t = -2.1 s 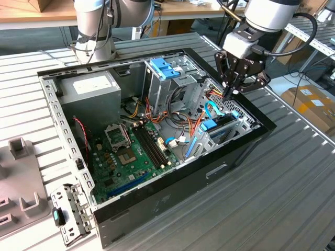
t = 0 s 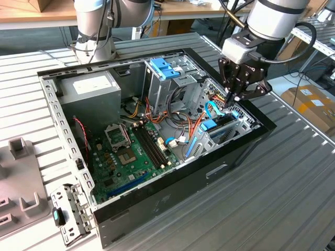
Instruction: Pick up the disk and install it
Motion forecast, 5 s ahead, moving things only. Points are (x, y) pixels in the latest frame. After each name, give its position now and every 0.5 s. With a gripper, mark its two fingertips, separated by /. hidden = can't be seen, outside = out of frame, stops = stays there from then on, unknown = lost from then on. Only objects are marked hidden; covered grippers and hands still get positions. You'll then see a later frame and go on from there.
black power connector with colored wires: (226, 106) (228, 108) (229, 109) (228, 109) (227, 110) (227, 111) stops
gripper: (230, 102)/(232, 103) (232, 104)/(234, 106) (232, 105)/(234, 106) (231, 105)/(233, 106) (230, 105)/(232, 107) (229, 107)/(231, 108) stops

